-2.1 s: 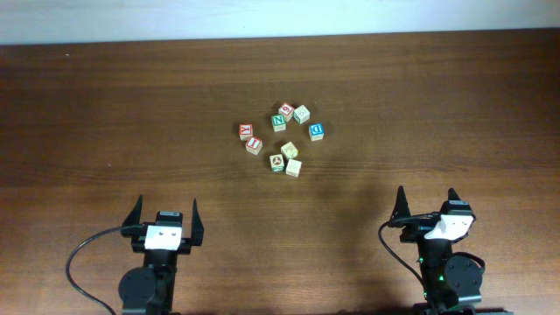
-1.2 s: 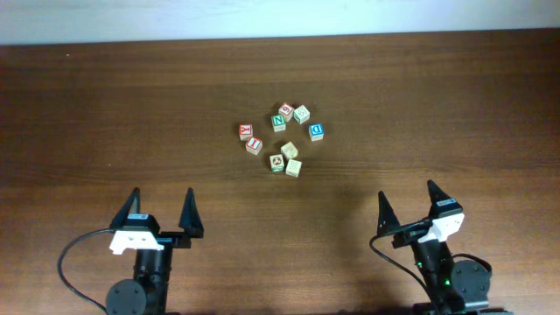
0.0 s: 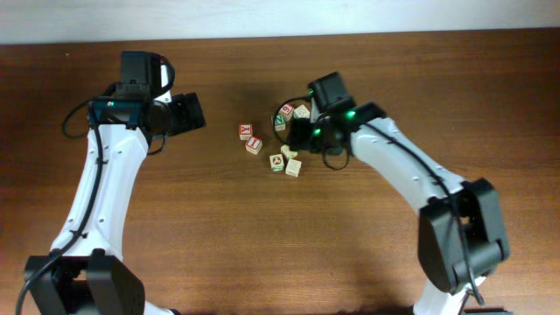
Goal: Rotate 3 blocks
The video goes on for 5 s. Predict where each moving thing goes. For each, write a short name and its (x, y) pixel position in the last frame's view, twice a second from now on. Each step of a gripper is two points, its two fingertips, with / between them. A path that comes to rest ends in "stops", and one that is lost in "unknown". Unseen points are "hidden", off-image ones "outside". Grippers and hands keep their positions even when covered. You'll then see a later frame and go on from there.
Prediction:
wooden block with ball picture: (277, 163) (277, 163) (277, 163) (277, 163) (276, 163) (275, 164) (275, 164) (275, 164) (275, 164) (281, 169) (284, 172)
pale yellowish wooden block: (289, 151) (289, 151) (289, 151) (289, 151) hidden hidden (298, 170) stops
cream block with red Y side: (293, 168) (298, 171) (309, 169) (313, 168) stops
robot's left gripper: (162, 125)/(200, 114) (147, 131)/(188, 115) (147, 127)/(188, 110) stops
robot's right gripper: (288, 141)/(313, 143) (286, 163)/(304, 167) (308, 167)/(320, 167) (290, 134)/(313, 131) (279, 147)/(294, 139) (292, 156)/(299, 154) (294, 167)/(301, 167) (281, 153)/(300, 150) (268, 155)/(285, 154) (277, 166)/(283, 165) (273, 155)/(286, 153)

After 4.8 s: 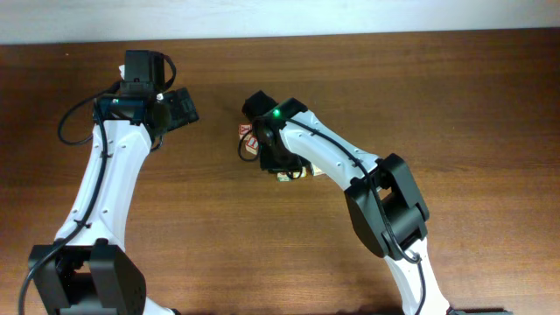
wooden block with ball picture: (284, 172) (284, 172) (284, 172) (276, 174) (268, 175) (268, 175) (268, 175) (271, 177) (274, 175) stops
pale yellowish wooden block: (300, 170) (300, 170) (300, 172) (289, 175) hidden hidden (280, 173) (283, 174) (286, 173) stops
cream block with red Y side: (318, 167) (318, 167) (318, 167) (301, 171) hidden hidden (293, 171) (295, 171) (299, 171) stops
robot's left gripper: (143, 126)/(185, 110) (146, 129)/(187, 113) (177, 125)/(181, 123) (204, 128)/(204, 128) (191, 123)/(191, 123) (188, 123)/(188, 123) (232, 165)/(232, 165) (264, 169)/(264, 169) (270, 174)/(270, 174) (266, 171)/(266, 171) (268, 169)/(268, 169)
robot's right gripper: (278, 169)/(288, 168) (302, 152)/(302, 152) (345, 141)/(345, 141) (309, 170)/(309, 170) (287, 186)/(288, 186) (281, 181)/(281, 181) (309, 160)/(309, 160) (307, 166)/(307, 166) stops

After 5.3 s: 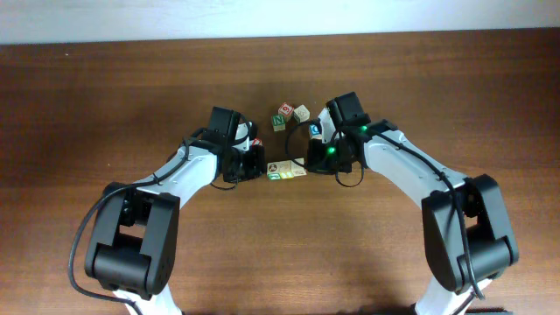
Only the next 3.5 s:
cream block with red Y side: (298, 167) (286, 164) (280, 164) stops
robot's left gripper: (267, 169)/(267, 169) (269, 169)/(269, 169) (244, 146)/(244, 146) (174, 82)/(187, 78) (105, 82)/(158, 66) (105, 83)/(157, 67) (105, 82)/(157, 67) (114, 158)/(165, 147)
robot's right gripper: (305, 165)/(305, 165) (277, 167)/(277, 166) (278, 165)/(278, 165) (321, 113)/(330, 111) (401, 115)/(463, 109) (406, 182)/(456, 172) (397, 192)/(442, 186) (397, 192)/(442, 186)

